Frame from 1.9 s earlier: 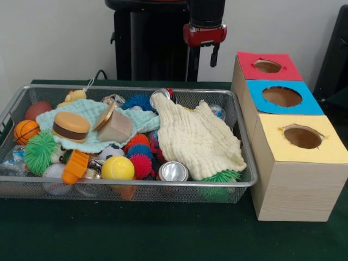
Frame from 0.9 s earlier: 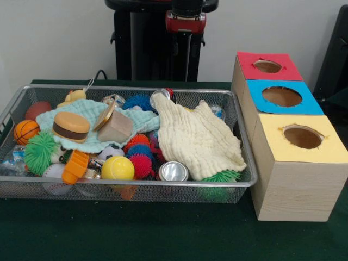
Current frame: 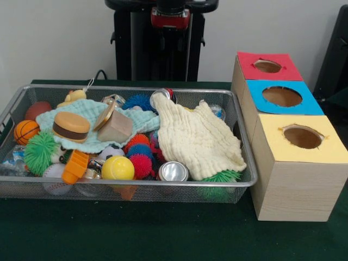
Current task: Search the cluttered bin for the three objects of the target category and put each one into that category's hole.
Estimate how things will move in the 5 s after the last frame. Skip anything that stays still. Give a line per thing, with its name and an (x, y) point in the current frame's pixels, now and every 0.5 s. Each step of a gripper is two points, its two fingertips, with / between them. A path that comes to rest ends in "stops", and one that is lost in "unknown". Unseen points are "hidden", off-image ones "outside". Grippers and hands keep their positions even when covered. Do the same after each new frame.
gripper: (176, 50)/(162, 49) (175, 53)/(161, 52) (171, 53)/(157, 52) (169, 53)/(156, 51) (167, 52)/(152, 50) (172, 42)/(156, 40) (168, 42)/(153, 40) (165, 45)/(150, 43) (168, 49)/(153, 47) (169, 51)/(154, 50) (173, 42)/(155, 41)

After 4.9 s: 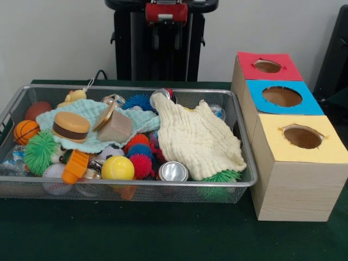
gripper: (173, 47)/(156, 46) (160, 45)/(142, 43) (145, 92)/(129, 88) (144, 93)/(128, 91) (144, 93)/(128, 89) (145, 92)/(129, 88) (144, 90)/(128, 86) (139, 74)/(124, 71) (144, 61)/(129, 58) (147, 53)/(132, 50) (147, 46)/(134, 42)

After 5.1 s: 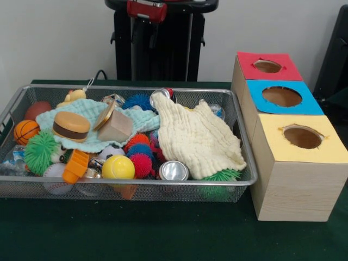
gripper: (147, 46)/(134, 42) (149, 47)/(135, 43) (156, 49)/(143, 47) (164, 59)/(151, 57) (174, 64)/(161, 63) (179, 61)/(166, 60) (185, 61)/(172, 60) (196, 73)/(182, 74) (197, 76)/(181, 78) (192, 84)/(176, 86) (192, 85)/(176, 86)

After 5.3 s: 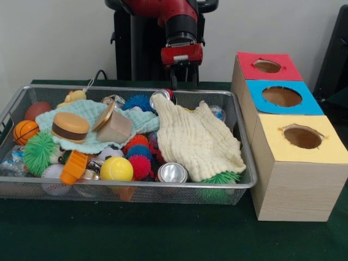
gripper: (189, 86)/(173, 87) (175, 91)/(161, 92) (173, 87)/(161, 86) (174, 86)/(162, 85) (178, 86)/(165, 86) (173, 92)/(158, 92) (164, 96)/(149, 95) (156, 92)/(142, 90) (155, 77)/(140, 75) (164, 60)/(149, 59) (181, 42)/(165, 42)

